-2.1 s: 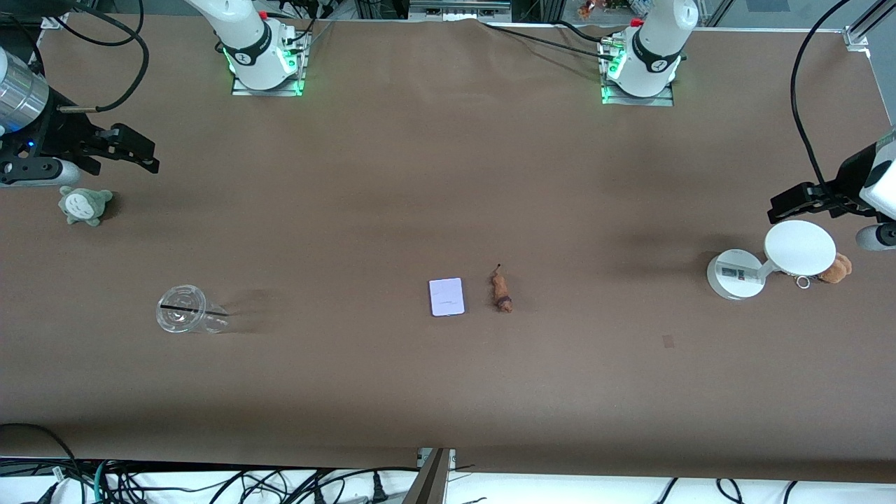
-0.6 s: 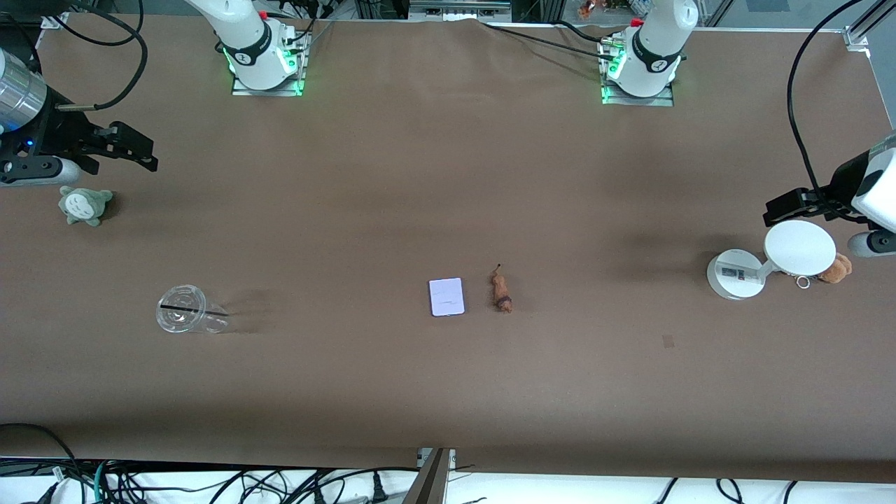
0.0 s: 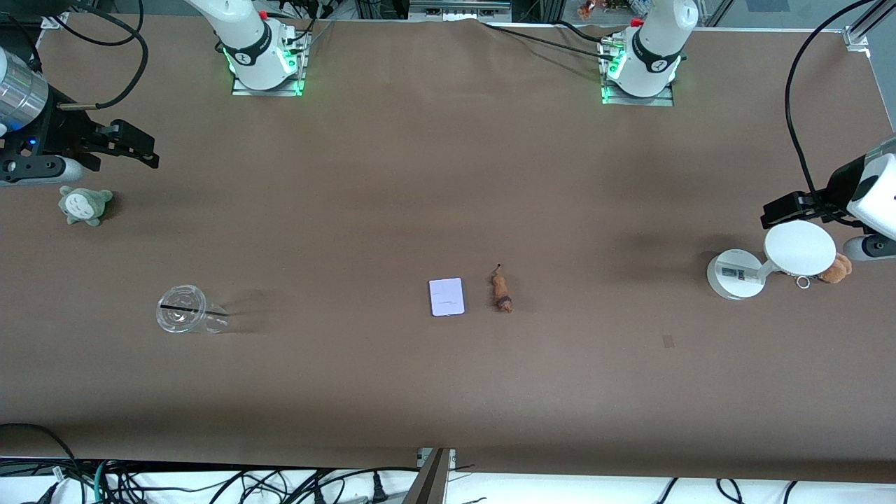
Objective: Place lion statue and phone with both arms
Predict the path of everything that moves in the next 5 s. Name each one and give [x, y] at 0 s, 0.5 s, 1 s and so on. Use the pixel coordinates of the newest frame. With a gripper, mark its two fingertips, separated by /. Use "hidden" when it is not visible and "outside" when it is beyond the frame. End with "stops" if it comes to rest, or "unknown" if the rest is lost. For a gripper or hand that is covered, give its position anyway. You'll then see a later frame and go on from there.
brown lion statue: [501, 290] [501, 290] [501, 290] [501, 290] [501, 290] [501, 290] [503, 290] [564, 287] [618, 283] [645, 275] [671, 267]
robot's left gripper: [765, 220]/[822, 213] [743, 222]/[796, 214] [625, 257]/[670, 245] [528, 286]/[568, 273] [501, 285]/[538, 275] [488, 282]/[524, 275] [491, 286]/[513, 282] [536, 299]/[551, 297] [621, 272]/[636, 270] [660, 256]/[675, 254] [681, 251]/[696, 250]
robot's right gripper: [102, 164]/[155, 161] [104, 165]/[157, 162] [107, 165]/[160, 162] [111, 168]/[164, 165] [112, 169]/[164, 166] [113, 171]/[165, 167] [115, 172]/[166, 168] [123, 174]/[174, 169] [195, 211]/[243, 206] [322, 268]/[366, 265] [401, 289]/[441, 286]

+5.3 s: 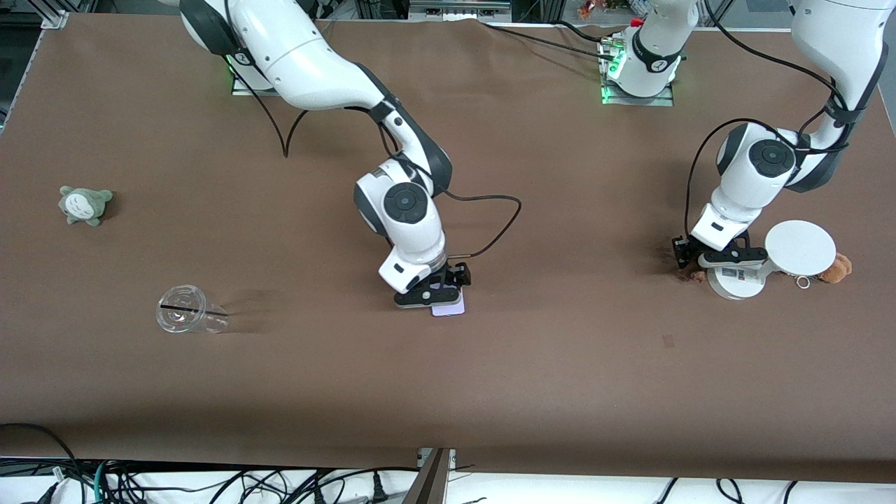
lavender folded phone: [447, 297] [447, 297] [447, 297] [442, 299] [410, 315] [329, 330] [293, 331] [291, 325] [292, 320] stops
robot's left gripper: [686, 252]/[701, 251] [686, 253]/[701, 252] [676, 257]/[713, 255] [672, 253]/[713, 246] [718, 239]/[765, 226] [782, 225]/[832, 210] [781, 218]/[835, 207] [793, 215]/[848, 205] stops
robot's right gripper: [417, 292]/[456, 289] [426, 293]/[462, 290] [428, 293]/[464, 290] [430, 296]/[461, 293] [389, 311]/[423, 307] [303, 326]/[338, 323] [272, 323]/[305, 324] [277, 316]/[308, 318] [276, 315]/[307, 314] [274, 313]/[307, 311] [262, 317]/[300, 315]

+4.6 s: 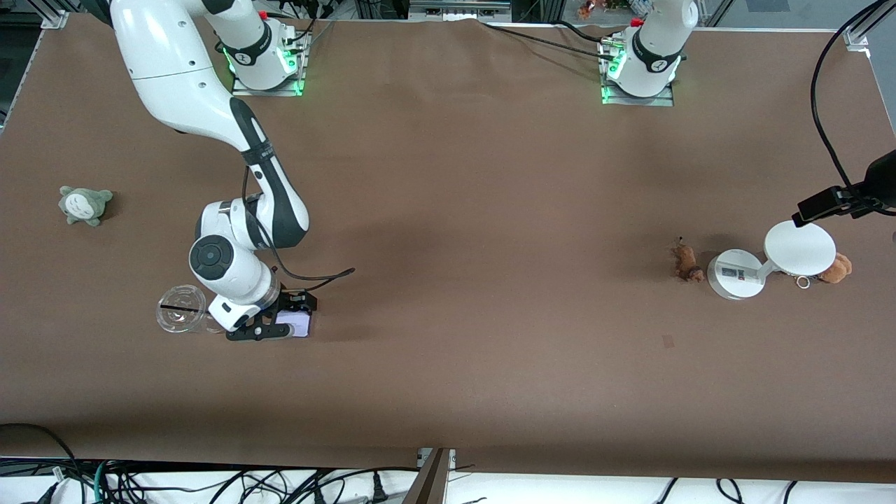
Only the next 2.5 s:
robot's right gripper: [272, 314]/[307, 311] [255, 318]/[294, 316] [222, 304]/[265, 303] [168, 243]/[216, 242] [144, 198]/[193, 198] [140, 201]/[190, 199]

